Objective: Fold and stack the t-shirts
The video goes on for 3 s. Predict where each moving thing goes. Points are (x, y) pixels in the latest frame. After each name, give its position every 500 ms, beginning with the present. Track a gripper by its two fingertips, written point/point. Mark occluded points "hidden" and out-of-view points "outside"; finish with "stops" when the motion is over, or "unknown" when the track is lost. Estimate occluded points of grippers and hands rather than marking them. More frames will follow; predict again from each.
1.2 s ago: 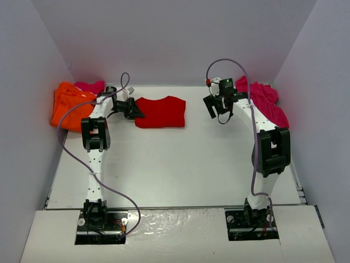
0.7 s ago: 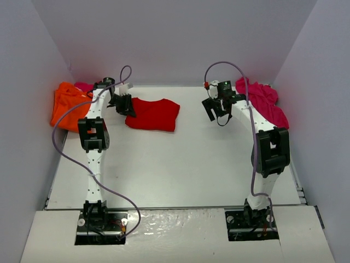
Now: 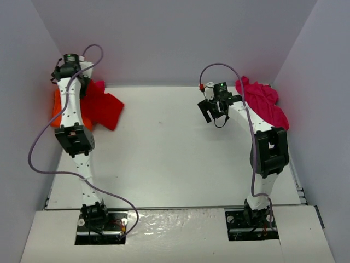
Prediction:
folded red t-shirt: (101, 108) (81, 114) (73, 116) stops
robot's left gripper: (80, 98)/(80, 98) (35, 100)/(52, 102) (35, 91)/(57, 89) (64, 89)/(85, 90) (78, 107)/(97, 109) stops
robot's right gripper: (209, 121)/(220, 113) (205, 124)/(216, 115) (204, 123)/(215, 113) (203, 120)/(214, 110) (202, 122)/(213, 112) (202, 123)/(214, 112) (206, 120)/(220, 109)

